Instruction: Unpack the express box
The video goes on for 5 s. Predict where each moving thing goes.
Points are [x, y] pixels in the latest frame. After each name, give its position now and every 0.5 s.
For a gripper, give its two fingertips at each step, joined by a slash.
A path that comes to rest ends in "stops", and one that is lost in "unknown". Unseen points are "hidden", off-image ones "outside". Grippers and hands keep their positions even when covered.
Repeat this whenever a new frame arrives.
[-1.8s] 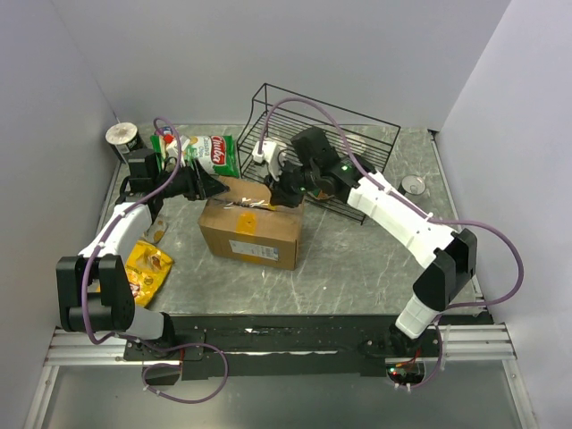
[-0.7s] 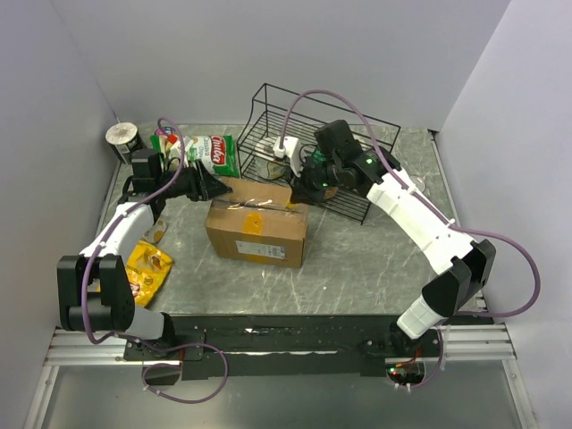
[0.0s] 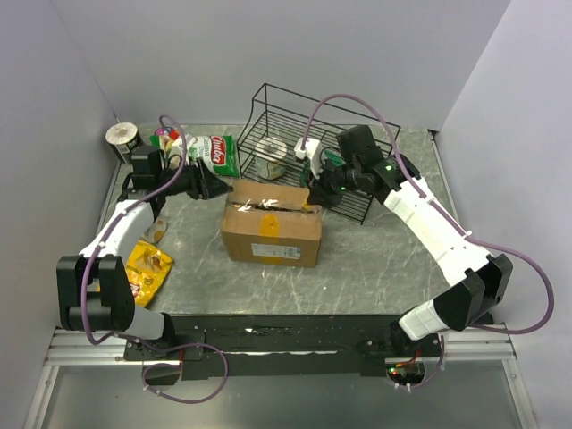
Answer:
brown cardboard box: [273, 223] [275, 224] [279, 223] [283, 222] stops
yellow utility knife: [315, 198] [316, 198] [321, 195] [327, 193] [330, 191] [332, 192] [337, 191] [356, 191] [370, 193] [363, 176] [349, 165]
robot's left gripper: [224, 185]/[233, 188] [272, 193]/[280, 214] [273, 204]/[278, 227] [273, 202]/[278, 225] [277, 202]/[281, 224] [277, 202]/[281, 224] [277, 202]/[281, 225] [277, 202]/[281, 225] [277, 201]/[282, 223] [270, 181]/[280, 205] [219, 172]/[241, 179]
robot's right gripper: [309, 201]/[311, 197] [312, 201]/[313, 198] [314, 202]/[315, 198] [322, 201]/[322, 197] [325, 199]/[325, 195] [324, 194]/[325, 191] [329, 198]/[329, 194] [344, 197]/[344, 193] [362, 198]/[364, 195] [363, 174]/[365, 172] [321, 169]/[324, 166]

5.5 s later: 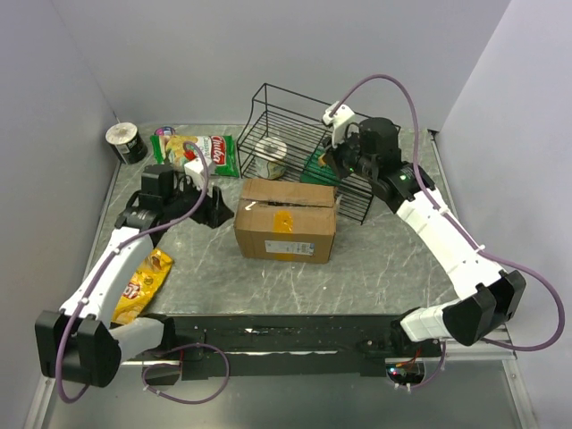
brown cardboard box: [286, 222] [286, 222] [285, 222] [280, 225] [267, 225] [264, 225] [238, 233] [215, 229] stops
yellow utility knife: [332, 159] [332, 168] [333, 177] [331, 191] [316, 210] [314, 212] [264, 224] [253, 217] [301, 172] [291, 176] [281, 180]
robot's left gripper: [216, 203]/[234, 213] [233, 237]/[234, 240] [239, 238]/[241, 243] [228, 223]/[232, 228] [224, 181]/[233, 188] [212, 187]/[230, 199] [153, 156]/[181, 158] [164, 161]/[190, 169] [172, 180]/[196, 188] [190, 191]/[210, 197] [189, 192]/[209, 198]
robot's right gripper: [325, 157]/[328, 155] [327, 163]/[330, 160] [325, 179]/[327, 176] [325, 198]/[327, 195] [303, 224]/[304, 221] [315, 210]/[317, 207] [269, 240]/[270, 237] [245, 221]/[246, 218] [295, 172]/[298, 170] [286, 174]/[288, 173] [276, 179]/[279, 178]

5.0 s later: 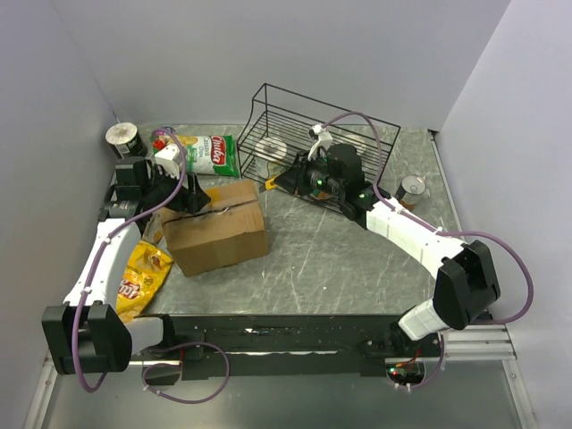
brown cardboard box: [215, 229] [215, 229] [215, 229] [215, 232] [215, 234] [224, 235] [231, 237] stops
robot's left gripper: [189, 192]/[209, 198] [189, 192]/[209, 198] [189, 192]/[208, 196] [191, 194]/[197, 195] [175, 189]/[179, 189] [170, 252]/[170, 252] [198, 268]/[200, 273] [215, 191]/[226, 200] [219, 197]/[230, 201] [220, 202]/[225, 203] [217, 202]/[222, 202]
robot's right gripper: [276, 179]/[279, 178] [273, 177]/[275, 177] [271, 180]/[274, 180] [271, 188]/[274, 188] [271, 191]/[274, 191] [267, 186]/[270, 185] [268, 177]/[271, 176] [270, 175]/[273, 174] [270, 176]/[272, 174] [271, 177]/[273, 175] [275, 182]/[278, 181]

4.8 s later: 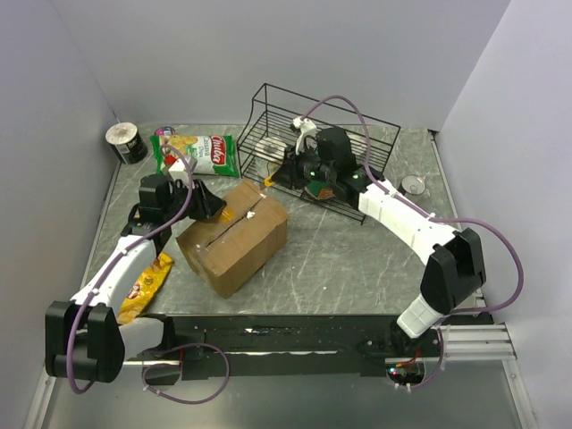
brown cardboard box: [233, 239] [230, 244] [230, 249] [232, 254] [227, 251] [222, 248] [217, 245] stops
yellow utility knife: [278, 176] [282, 185] [288, 194] [295, 204] [286, 195] [277, 185] [272, 176] [279, 175] [273, 177] [269, 179] [271, 182]
robot's left gripper: [218, 201]/[224, 202] [215, 203]/[220, 203] [203, 208]/[203, 208] [191, 209]/[195, 208] [183, 205]/[195, 204] [198, 209]/[211, 207] [209, 209]/[219, 208] [207, 208]/[216, 207] stops
robot's right gripper: [273, 179]/[275, 177] [278, 186]/[280, 185] [288, 203]/[290, 201] [290, 206]/[293, 204] [257, 181]/[260, 180] [260, 178]/[262, 177] [274, 176]/[276, 175] [274, 173]/[277, 172] [268, 176]/[270, 176] [264, 180]/[267, 179] [267, 183]/[270, 182]

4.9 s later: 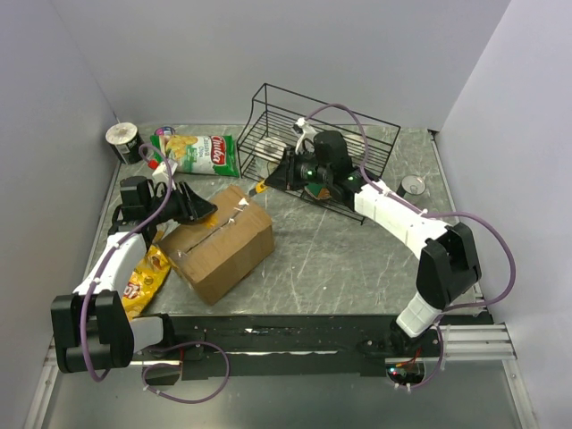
yellow utility knife: [270, 181] [281, 191] [298, 190] [285, 172] [274, 177] [271, 184] [276, 191] [299, 203] [327, 215] [330, 248] [334, 264]
robot's right gripper: [266, 182]/[268, 182] [276, 193]/[278, 193] [295, 189]/[297, 189] [275, 172]/[277, 172] [269, 178]/[270, 178] [268, 184]/[269, 184] [269, 189]/[270, 189] [294, 198]/[295, 198] [320, 217]/[322, 215] [324, 256]/[325, 248] [333, 275]/[331, 248]

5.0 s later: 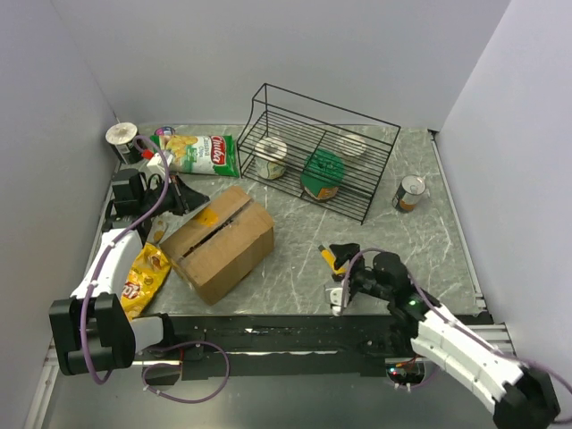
brown cardboard box: [217, 245] [217, 245] [217, 245] [217, 245] [217, 245] [217, 241] [222, 237] [235, 237] [242, 237] [244, 237] [242, 232]
yellow utility knife: [333, 264] [343, 276] stops
robot's left gripper: [208, 197]/[208, 197] [208, 194]/[209, 194] [200, 192]/[215, 200] [194, 204]/[213, 224] [205, 211]/[220, 237] [201, 205]/[205, 211] [212, 195]/[212, 195] [231, 192]/[231, 192] [234, 191]/[234, 191] [236, 191]/[236, 191] [234, 185]/[234, 185]
robot's right gripper: [331, 273]/[329, 247] [355, 303]/[349, 269] [282, 213]/[286, 184] [248, 224]/[258, 200] [246, 226]/[259, 205] [246, 229]/[258, 209] [257, 223]/[266, 200] [254, 211]/[249, 183] [270, 242]/[262, 212] [257, 246]/[250, 221] [273, 266]/[267, 246]

